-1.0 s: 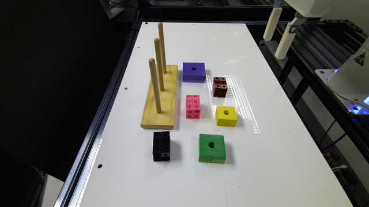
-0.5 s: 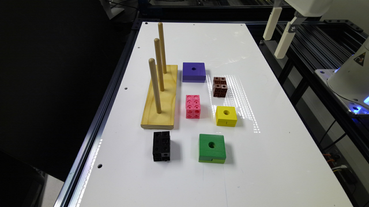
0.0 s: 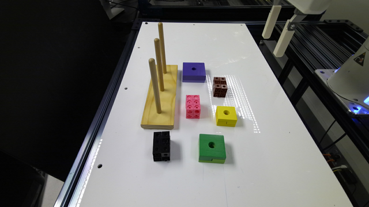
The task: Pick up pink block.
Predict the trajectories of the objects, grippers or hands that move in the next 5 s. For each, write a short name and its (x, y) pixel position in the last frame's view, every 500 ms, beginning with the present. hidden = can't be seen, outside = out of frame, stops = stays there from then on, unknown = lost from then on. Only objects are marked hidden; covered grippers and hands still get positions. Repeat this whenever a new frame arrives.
gripper: (271, 43) (268, 42) (256, 44) (239, 48) (231, 50) (223, 53) (212, 58) (210, 59) (209, 68) (203, 69) (202, 76)

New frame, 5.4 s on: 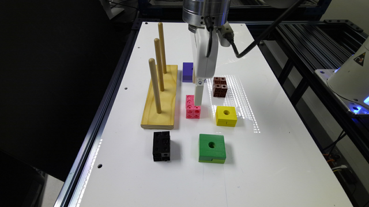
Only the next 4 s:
pink block: (193, 107) (193, 107) (193, 107) (193, 107) (193, 107) (193, 107) (193, 105) (193, 97) (195, 86)
gripper: (199, 87) (199, 92) (196, 92) (194, 99) (194, 100) (194, 104) (194, 103) (194, 93) (196, 83)

